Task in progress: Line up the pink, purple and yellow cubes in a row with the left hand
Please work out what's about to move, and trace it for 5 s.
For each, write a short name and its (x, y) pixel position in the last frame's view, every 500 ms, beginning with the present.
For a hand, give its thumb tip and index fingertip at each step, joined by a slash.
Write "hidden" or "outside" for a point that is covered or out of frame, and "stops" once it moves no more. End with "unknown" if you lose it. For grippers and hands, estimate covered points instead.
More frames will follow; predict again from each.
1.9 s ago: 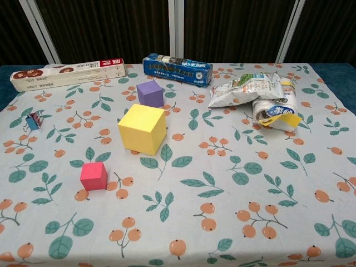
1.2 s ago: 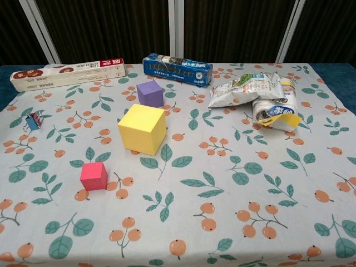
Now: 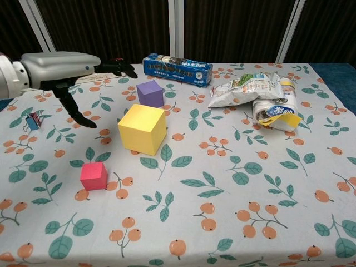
yellow cube: (142, 129) (142, 129) (146, 129) (153, 124) stops
purple cube: (150, 95) (150, 95) (150, 95) (150, 95) (150, 95) (150, 95) (150, 95) (150, 95) (150, 95) (149, 95) (146, 75)
five-fingered robot hand: (95, 126)/(136, 77) (120, 139)/(156, 96) (136, 141)/(156, 105) (148, 138)/(160, 102) (152, 136)/(168, 95) (144, 106)/(162, 64) (149, 87)/(160, 51) (154, 99)/(165, 67) (156, 102)/(161, 76) (156, 102)/(157, 83) (149, 81)/(153, 61)

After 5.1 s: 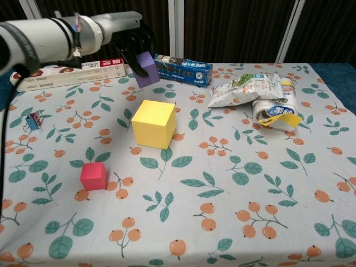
yellow cube: (154, 124) (154, 124) (154, 124) (154, 124) (154, 124) (154, 124) (154, 124) (155, 124) (159, 125) (168, 127) (169, 127)
purple cube: (145, 70) (101, 99) (107, 115) (112, 118) (113, 122) (113, 122) (114, 122) (120, 121) (131, 121) (140, 124) (140, 128)
five-fingered robot hand: (147, 76)/(152, 55) (98, 108)/(113, 88) (105, 124)/(120, 106) (107, 126)/(129, 105) (104, 130)/(131, 102) (101, 130)/(121, 103) (104, 132)/(118, 107) (111, 130)/(123, 105) (123, 130)/(135, 105) (131, 134)/(143, 109) (127, 135)/(144, 107)

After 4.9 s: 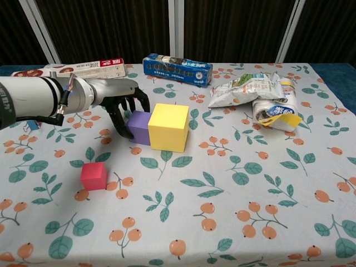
pink cube: (94, 176) (94, 176) (94, 176) (94, 176) (94, 176) (96, 166) (95, 124) (112, 119) (118, 124) (122, 127) (124, 128)
five-fingered robot hand: (132, 137)/(147, 112) (112, 127)/(136, 94) (67, 140)/(92, 104) (78, 179)/(104, 143) (88, 188)/(104, 159) (92, 176)/(99, 153) (92, 132)/(97, 112) (108, 126)/(116, 108) (116, 131)/(124, 113) (119, 133)/(127, 116) (122, 135)/(132, 117)

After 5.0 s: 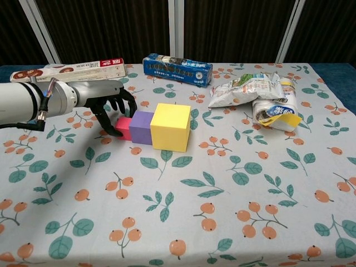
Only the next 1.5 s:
five-fingered robot hand: (122, 135)/(132, 117) (119, 133)/(142, 98) (47, 74)/(58, 23) outside

